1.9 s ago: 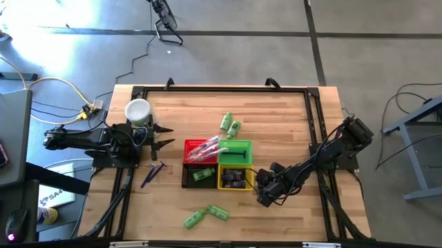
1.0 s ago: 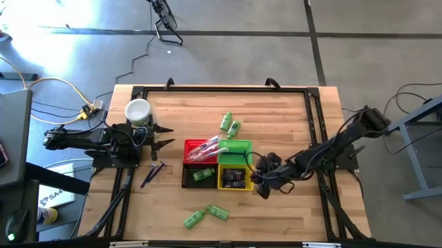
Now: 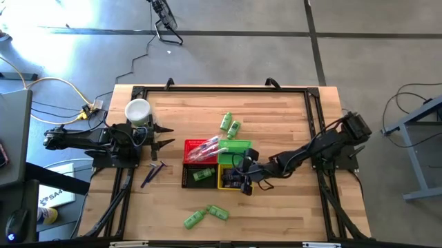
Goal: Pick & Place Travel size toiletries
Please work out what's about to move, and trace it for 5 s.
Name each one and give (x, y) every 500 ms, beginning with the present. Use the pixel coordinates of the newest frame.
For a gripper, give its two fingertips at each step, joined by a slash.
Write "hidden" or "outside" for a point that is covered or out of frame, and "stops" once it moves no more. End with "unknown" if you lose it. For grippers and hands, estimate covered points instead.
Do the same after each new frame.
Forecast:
robot's right gripper: (232, 176)/(233, 170) (232, 178)/(233, 170) (233, 159)/(234, 152) (234, 137)/(235, 131) (235, 122)/(236, 116) (233, 115)/(233, 109) (237, 122)/(235, 117) (234, 123)/(232, 119) (233, 127)/(232, 124) (236, 130)/(233, 123) (237, 132)/(233, 124)

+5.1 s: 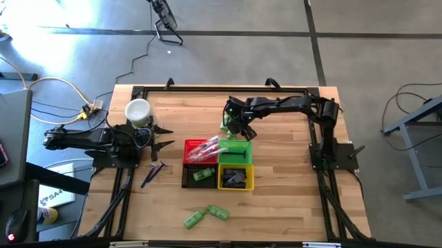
small green bottle: (233, 130) hidden hidden hidden (233, 129) (235, 125) (241, 114) (246, 106) (242, 110) (233, 120) (223, 130)
robot's left gripper: (174, 132)/(175, 141) (174, 132)/(175, 141) (174, 132)/(175, 141) (174, 133)/(175, 141) (173, 133)/(175, 141) (173, 133)/(175, 141) (173, 133)/(175, 141) (174, 132)/(175, 139) (174, 129)/(175, 137) (178, 127)/(180, 135) (181, 128)/(183, 136)
robot's right gripper: (237, 132)/(232, 124) (241, 135)/(235, 128) (237, 137)/(232, 130) (242, 135)/(239, 128) (242, 136)/(240, 130) (241, 136)/(240, 130) (241, 120)/(241, 114) (246, 108)/(246, 101) (248, 109)/(245, 103) (240, 115)/(236, 109) (223, 131)/(220, 124)

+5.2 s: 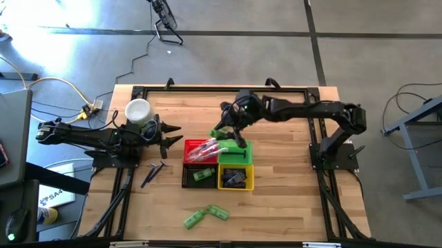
small green bottle: (220, 134) (214, 147) (209, 159) (204, 172) stops
small green bottle: (204, 174) (204, 174) (204, 174) (204, 174) (204, 174) (198, 183) stops
robot's right gripper: (218, 139)/(215, 131) (205, 159)/(204, 151) (200, 174)/(200, 167) (203, 176)/(203, 168) (203, 176)/(203, 167) (212, 167)/(211, 156) (224, 140)/(224, 138) (232, 133)/(232, 133) (250, 122)/(250, 122) (247, 130)/(247, 130) (262, 122)/(262, 121)

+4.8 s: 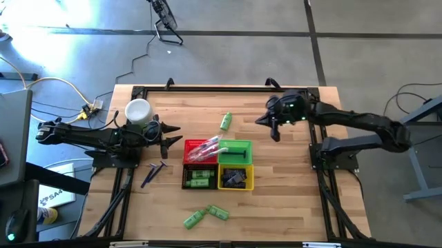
robot's left gripper: (181, 128)/(183, 136) (181, 129)/(183, 136) (181, 129)/(183, 136) (183, 134)/(184, 140) (190, 142)/(191, 149) (182, 145)/(186, 152) (162, 155)/(167, 161) (161, 157)/(167, 163) (157, 163)/(163, 168) stops
robot's right gripper: (255, 122)/(255, 122) (263, 127)/(263, 127) (275, 120)/(275, 120) (275, 114)/(275, 114) (271, 115)/(271, 115) (267, 116)/(267, 116) (267, 116)/(267, 116) (266, 116)/(266, 116) (262, 118)/(262, 118) stops

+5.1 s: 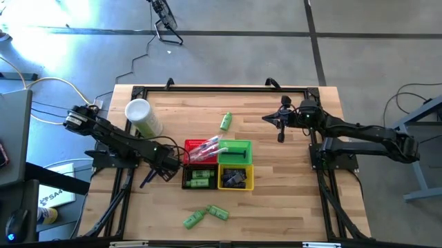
blue disposable razor: (156, 172) (156, 172) (157, 173) (157, 173) (159, 174) (160, 176) (164, 178) stops
robot's left gripper: (159, 164)/(164, 170) (159, 165)/(164, 170) (164, 166)/(169, 171) (164, 167)/(168, 171) (166, 169)/(166, 169) (167, 168)/(167, 169) (168, 164)/(168, 164) (167, 164)/(167, 165) (162, 166)/(169, 170) (159, 176)/(167, 179) (161, 179)/(169, 182)

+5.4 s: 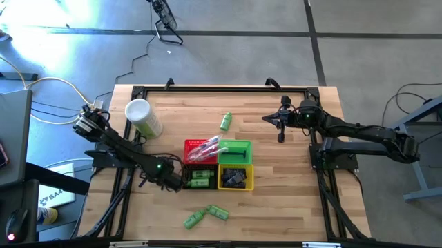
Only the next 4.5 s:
blue disposable razor: (164, 178) hidden hidden hidden (166, 178) hidden hidden hidden hidden (215, 125)
robot's left gripper: (161, 181)/(169, 183) (163, 182)/(171, 184) (163, 182)/(170, 184) (165, 183)/(168, 184) (165, 183)/(166, 183) (158, 175)/(160, 176) (168, 161)/(169, 162) (184, 140)/(185, 141) (202, 132)/(202, 133) (214, 128)/(215, 129)
robot's right gripper: (262, 118)/(262, 118) (262, 118)/(262, 118) (262, 118)/(262, 118) (262, 118)/(262, 118) (262, 118)/(262, 118) (262, 118)/(262, 118) (262, 118)/(262, 118) (262, 118)/(262, 118) (261, 122)/(261, 122) (256, 126)/(256, 126)

